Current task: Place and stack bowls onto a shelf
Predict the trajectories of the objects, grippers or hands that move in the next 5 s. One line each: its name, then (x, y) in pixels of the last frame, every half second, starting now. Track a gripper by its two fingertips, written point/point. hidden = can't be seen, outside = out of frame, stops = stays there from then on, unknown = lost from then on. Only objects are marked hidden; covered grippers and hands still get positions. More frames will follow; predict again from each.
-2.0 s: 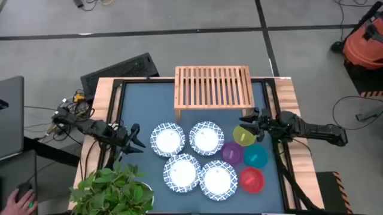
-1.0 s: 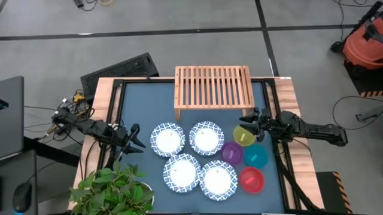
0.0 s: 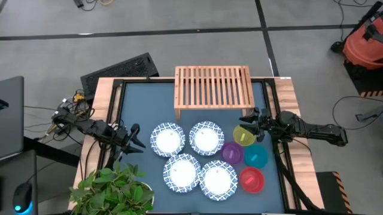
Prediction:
robot's left gripper: (145, 147)/(143, 150) (146, 144)/(144, 146) (148, 135)/(147, 136) (148, 127)/(147, 128) (147, 124)/(147, 125) (146, 120)/(145, 120) stops
robot's right gripper: (239, 124)/(239, 118) (239, 124)/(239, 118) (239, 124)/(239, 118) (240, 122)/(239, 118) (240, 121)/(239, 118) (250, 113)/(247, 111) (248, 122)/(252, 119) (253, 129)/(259, 125) (249, 133)/(254, 128) (251, 134)/(255, 131) (254, 132)/(254, 132)

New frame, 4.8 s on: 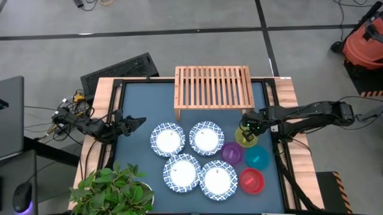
yellow plastic bowl: (247, 136) (246, 135) (242, 123) (229, 94) (209, 85) (191, 82) (190, 83) stops
robot's right gripper: (254, 133)/(254, 132) (253, 129)/(254, 129) (250, 121)/(250, 121) (238, 85)/(238, 85) (207, 75)/(208, 75) (195, 79)/(196, 79) (195, 79)/(196, 78) (202, 83)/(206, 80) (232, 102)/(237, 98) (237, 129)/(243, 126) (223, 132)/(229, 130)

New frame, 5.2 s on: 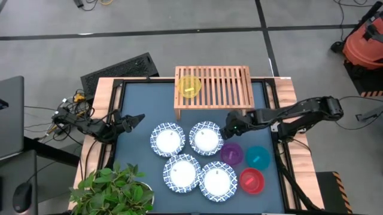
blue and white patterned bowl: (206, 139) (207, 138) (208, 137) (209, 139) (215, 113) (228, 82) (231, 80) stops
robot's right gripper: (222, 134)/(228, 132) (218, 139)/(224, 137) (221, 136)/(221, 136) (222, 138)/(222, 138) (228, 108)/(228, 108) (243, 85)/(243, 85) (244, 84)/(244, 84) (244, 83)/(245, 84) (242, 82)/(245, 82) (245, 73)/(250, 74) (251, 92)/(256, 91)

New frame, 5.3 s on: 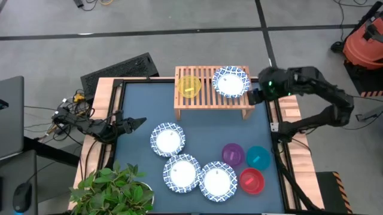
blue and white patterned bowl: (168, 140) (168, 140) (168, 140) (168, 140) (168, 140) (168, 140) (167, 140) (167, 140) (166, 141) (172, 138) (194, 123)
robot's right gripper: (249, 99)/(254, 98) (225, 119)/(230, 116) (195, 140)/(200, 137) (182, 147)/(188, 145) (181, 137)/(188, 135) (179, 134)/(186, 132) (178, 141)/(184, 139) (181, 138)/(182, 138) (176, 135)/(176, 135) (183, 133)/(183, 133) (209, 113)/(210, 113)

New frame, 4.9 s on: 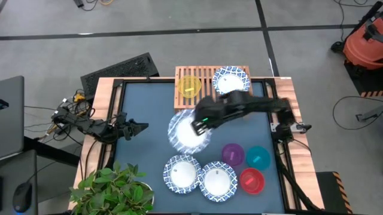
blue and white patterned bowl: (190, 131) (222, 70) (237, 72) (235, 72) (230, 77) (229, 80) stops
robot's right gripper: (206, 120)/(207, 120) (241, 69)/(241, 69) (256, 76)/(256, 76) (246, 75)/(247, 75) (243, 79)/(243, 79) (242, 79)/(245, 80) (246, 81)/(252, 83) (236, 129)/(242, 127) (230, 173)/(238, 171) (230, 180)/(238, 178) (230, 179)/(236, 176)

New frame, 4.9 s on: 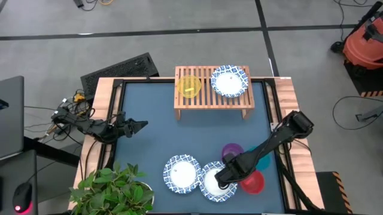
blue and white patterned bowl: (218, 182) (218, 181) (223, 177) (220, 139) (231, 92) (233, 77) (231, 78) stops
robot's right gripper: (230, 179)/(237, 176) (234, 176)/(235, 175) (238, 172)/(238, 172) (236, 139)/(236, 139) (249, 91)/(249, 91) (245, 83)/(245, 83) (243, 83)/(243, 83) (241, 81)/(245, 83) (244, 83)/(249, 86) (220, 130)/(226, 128) (194, 159)/(199, 155)

